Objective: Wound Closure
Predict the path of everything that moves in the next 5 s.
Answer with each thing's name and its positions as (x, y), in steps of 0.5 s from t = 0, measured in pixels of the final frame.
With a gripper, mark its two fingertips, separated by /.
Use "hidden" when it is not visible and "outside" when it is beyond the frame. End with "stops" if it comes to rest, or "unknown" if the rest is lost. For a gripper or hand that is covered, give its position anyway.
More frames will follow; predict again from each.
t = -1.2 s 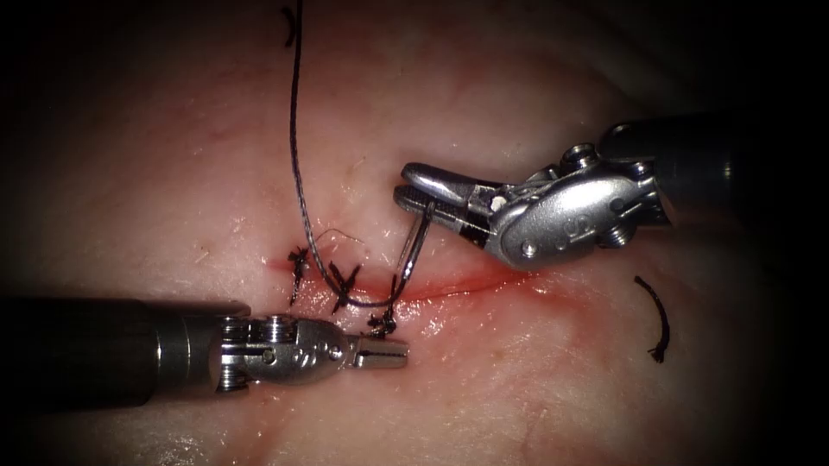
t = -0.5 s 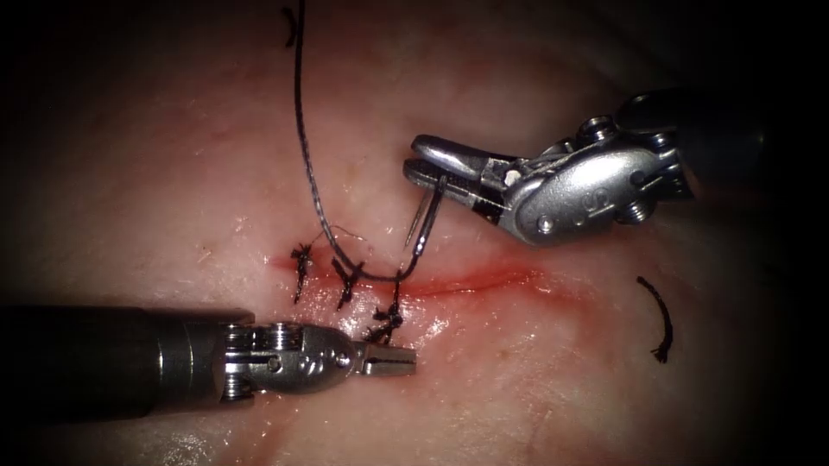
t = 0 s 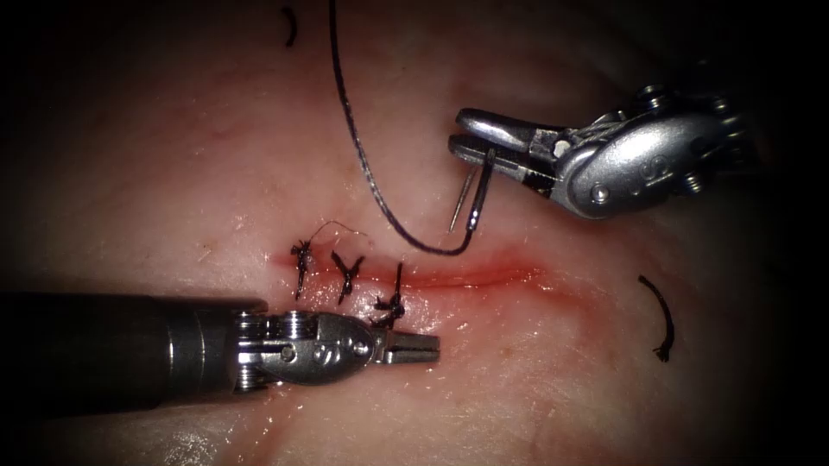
curved suture needle: (473, 192) (484, 193) (481, 207) (468, 217) (454, 243) (443, 268) (446, 286) (457, 261) (459, 243) (453, 240) (447, 237)
black suture thread: (367, 162) (380, 157) (360, 166) (342, 179) (339, 192) (340, 202) (355, 198) (367, 180) (383, 156) (400, 118) (418, 81)
left gripper: (439, 342)/(439, 356) (469, 325)/(469, 340) (481, 321)/(481, 337) (474, 325)/(474, 340) (470, 326)/(470, 341) (464, 327)/(464, 342) (464, 329)/(464, 344) (491, 332)/(491, 346) (465, 338)/(465, 352) (457, 339)/(457, 353) (449, 340)/(449, 354)
right gripper: (457, 118)/(449, 144) (465, 124)/(459, 149) (459, 137)/(453, 162) (447, 150)/(443, 172) (434, 183)/(430, 204) (424, 215)/(420, 235) (428, 235)/(422, 255) (437, 207)/(432, 229) (436, 181)/(431, 202) (428, 165)/(423, 186) (419, 149)/(415, 169)

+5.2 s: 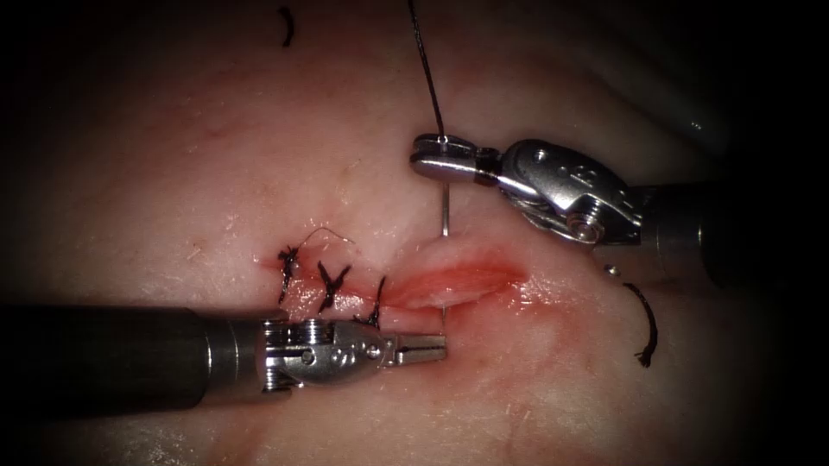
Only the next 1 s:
curved suture needle: (444, 236) (440, 276) (439, 304)
black suture thread: (425, 66) (416, 88) (416, 104)
right gripper: (416, 142)/(412, 162) (411, 195)/(407, 212) (409, 228)/(407, 242)

